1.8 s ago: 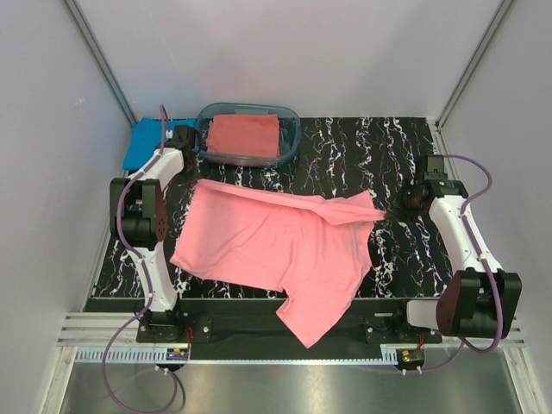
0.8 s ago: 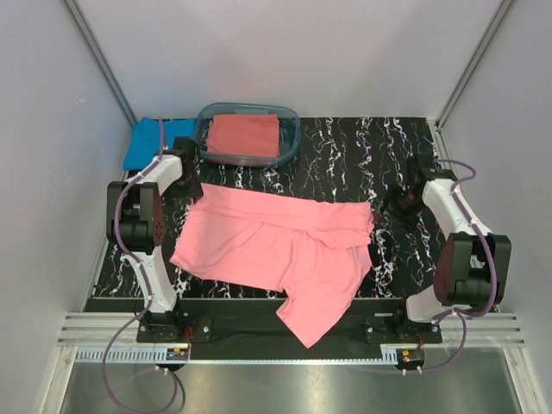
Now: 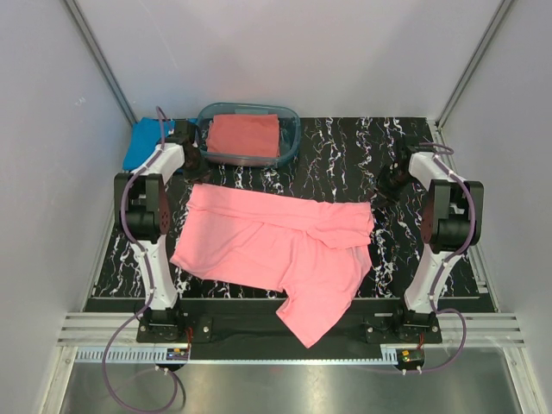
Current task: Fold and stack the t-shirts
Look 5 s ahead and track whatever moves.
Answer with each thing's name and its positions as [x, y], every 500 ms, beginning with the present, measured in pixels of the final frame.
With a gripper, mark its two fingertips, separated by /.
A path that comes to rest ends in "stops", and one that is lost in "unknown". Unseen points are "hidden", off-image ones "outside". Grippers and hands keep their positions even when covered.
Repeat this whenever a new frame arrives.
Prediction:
pink t-shirt: [285, 246] [285, 246] [289, 238] [294, 226] stops
robot's left gripper: [201, 182]/[206, 180] [201, 189]/[206, 186] [201, 188]/[206, 186] [195, 187]/[209, 179] [180, 212]/[194, 203] [187, 261]/[202, 249] [186, 269]/[200, 255] [190, 265]/[204, 253] [191, 263]/[205, 251] [188, 266]/[203, 253] [186, 272]/[201, 258]
robot's right gripper: [366, 201]/[375, 207] [366, 204]/[371, 208] [378, 194]/[378, 194] [376, 167]/[382, 172] [382, 188]/[401, 198] [342, 261]/[360, 266] [336, 298]/[354, 303] [339, 302]/[347, 305] [333, 306]/[335, 306] [338, 292]/[338, 292] [342, 295]/[342, 295]

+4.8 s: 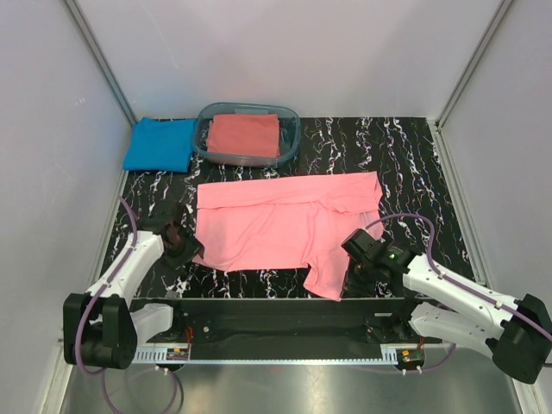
pink t-shirt: [294, 225] [294, 225] [294, 225] [293, 223] [293, 223] [294, 224] [292, 214] [292, 209] [292, 207] stops
robot's left gripper: [185, 272]/[200, 258] [189, 265]/[202, 251] [197, 261]/[203, 255] [196, 261]/[196, 261] [193, 264]/[193, 264] [189, 250]/[189, 250] [195, 226]/[195, 226] [194, 215]/[194, 215] [194, 206]/[194, 206] stops
robot's right gripper: [342, 295]/[342, 295] [342, 294]/[342, 294] [342, 291]/[342, 291] [360, 259]/[360, 259] [371, 265]/[371, 265] [376, 272]/[376, 272] [381, 215]/[381, 215] [378, 192]/[378, 192] [372, 180]/[372, 180] stops

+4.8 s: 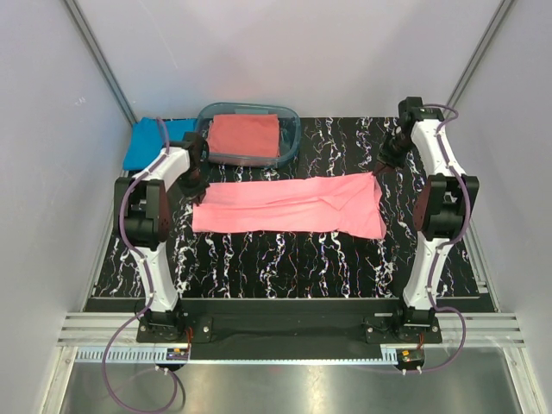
robot's left gripper: [197, 204]/[197, 204] [191, 205]/[201, 201] [198, 197]/[212, 192] [215, 216]/[226, 212] [215, 215]/[226, 211] [215, 216]/[225, 212] [213, 216]/[225, 212] [215, 220]/[226, 216] [203, 228]/[213, 224] [199, 228]/[213, 224] [202, 216]/[215, 212]
robot's right gripper: [374, 174]/[374, 174] [368, 172]/[368, 172] [355, 162]/[368, 172] [330, 194]/[342, 204] [330, 199]/[340, 207] [331, 186]/[331, 186] [324, 169]/[343, 181] [358, 223]/[363, 226] [374, 222]/[380, 226] [374, 205]/[393, 217] [368, 198]/[372, 200]

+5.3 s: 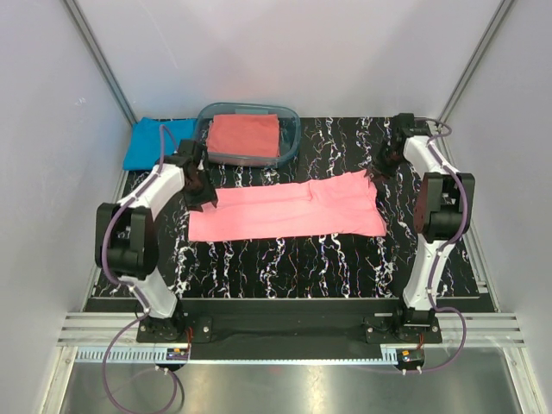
pink t-shirt: [292, 209] [291, 207] [290, 204] [290, 204] [290, 204] [290, 204] [293, 206] [300, 210] [309, 206] [311, 200] [310, 199]
robot's left gripper: [202, 210]/[214, 206] [203, 203]/[215, 198] [197, 202]/[214, 194] [197, 196]/[216, 189] [207, 212]/[231, 210] [208, 220]/[224, 220] [196, 232]/[210, 228] [194, 243]/[207, 238] [213, 258]/[226, 254] [254, 285]/[272, 284] [246, 210]/[268, 209]
robot's right gripper: [366, 177]/[371, 180] [362, 180]/[367, 184] [367, 168]/[379, 174] [368, 183]/[383, 192] [344, 194]/[365, 209] [339, 198]/[355, 210] [357, 216]/[369, 223] [371, 220]/[385, 228] [372, 195]/[388, 203] [366, 164]/[385, 172] [355, 155]/[378, 162]

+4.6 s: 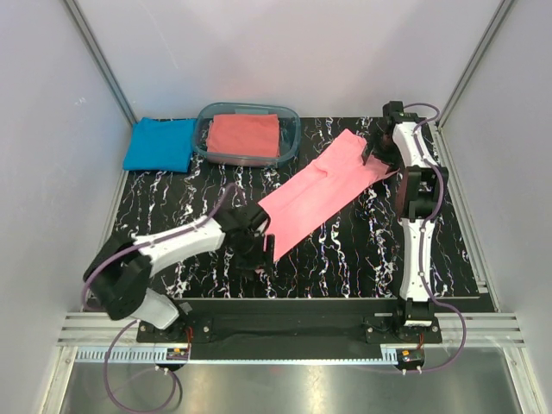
pink t-shirt: [310, 199] [310, 199] [309, 200] [310, 203] [313, 206] [314, 207] [314, 207] [314, 207] [317, 209] [321, 212] [322, 212]
robot's left gripper: [253, 277]/[273, 276] [249, 211]/[271, 212] [250, 212]/[270, 219] [261, 237]/[281, 244] [295, 252]/[315, 254] [280, 219]/[300, 221] [249, 251]/[271, 253] [257, 257]/[274, 257] [279, 277]/[282, 277] [286, 287]/[290, 287] [302, 277]/[303, 277]
robot's right gripper: [366, 165]/[386, 173] [349, 151]/[373, 157] [338, 164]/[361, 170] [330, 161]/[353, 163] [317, 155]/[338, 158] [331, 157]/[356, 159] [335, 207]/[358, 212] [333, 226]/[346, 231] [347, 238]/[348, 239] [360, 227]/[371, 234] [352, 188]/[370, 199]

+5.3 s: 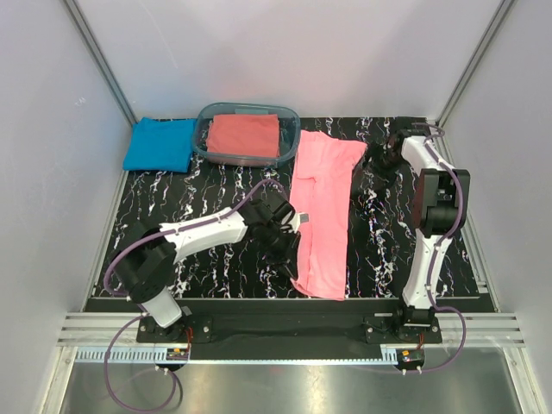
robot's left gripper: [296, 278]/[297, 278] [267, 287]/[282, 290] [267, 282]/[282, 285] [271, 277]/[288, 278] [278, 280]/[292, 279] [281, 284]/[291, 282] [282, 286]/[290, 284] [282, 284]/[283, 284] [285, 300]/[285, 300] [294, 258]/[294, 258] [296, 216]/[298, 216]
robot's right gripper: [355, 177]/[372, 188] [358, 156]/[367, 165] [356, 144]/[366, 154] [367, 185]/[386, 199] [343, 265]/[362, 276] [339, 283]/[354, 293] [336, 289]/[349, 297] [342, 280]/[342, 280] [349, 296]/[349, 296] [346, 264]/[346, 264] [348, 215]/[348, 215]

